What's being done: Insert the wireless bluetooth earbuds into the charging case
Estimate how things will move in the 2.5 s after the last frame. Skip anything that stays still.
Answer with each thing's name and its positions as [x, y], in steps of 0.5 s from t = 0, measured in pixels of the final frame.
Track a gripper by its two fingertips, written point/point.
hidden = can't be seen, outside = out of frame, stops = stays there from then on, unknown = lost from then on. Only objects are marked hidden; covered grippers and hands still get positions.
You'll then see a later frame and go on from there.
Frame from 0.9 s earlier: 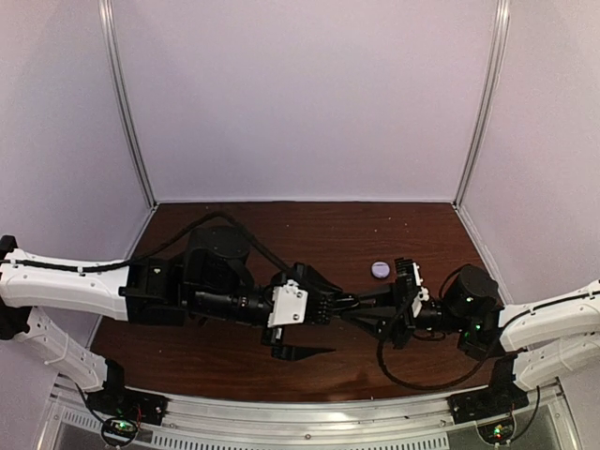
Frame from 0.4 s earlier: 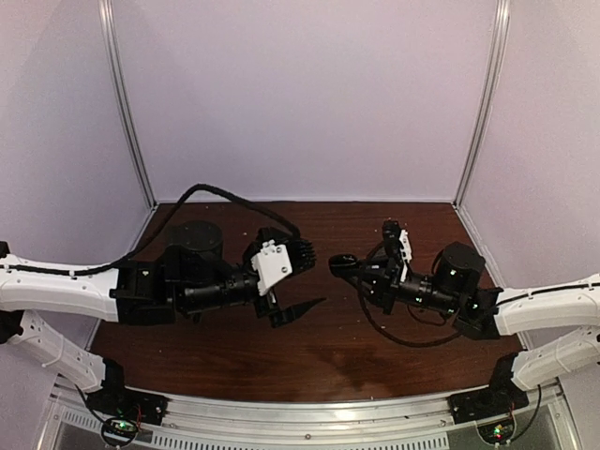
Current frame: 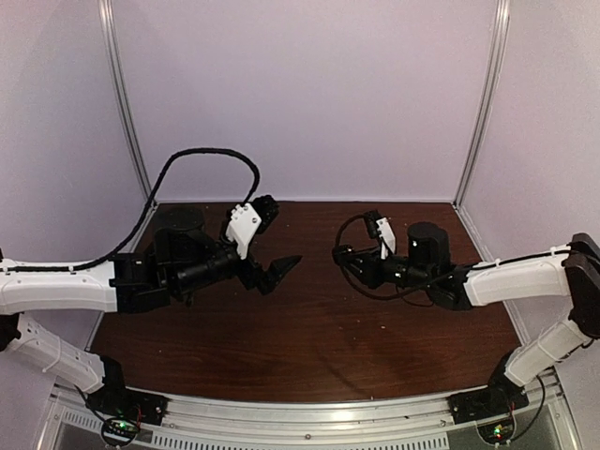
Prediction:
black earbud charging case: [343, 254] [341, 269] [339, 274] stops
robot's left gripper: [271, 221]/[301, 258] [264, 227]/[296, 261] [258, 226]/[290, 258] [248, 222]/[282, 250] [234, 216]/[266, 230] [212, 240]/[240, 242]
robot's right gripper: [343, 259]/[348, 257] [339, 270]/[344, 270] [336, 274]/[342, 274] [341, 270]/[353, 270] [354, 235]/[382, 232] [395, 231]/[426, 232]

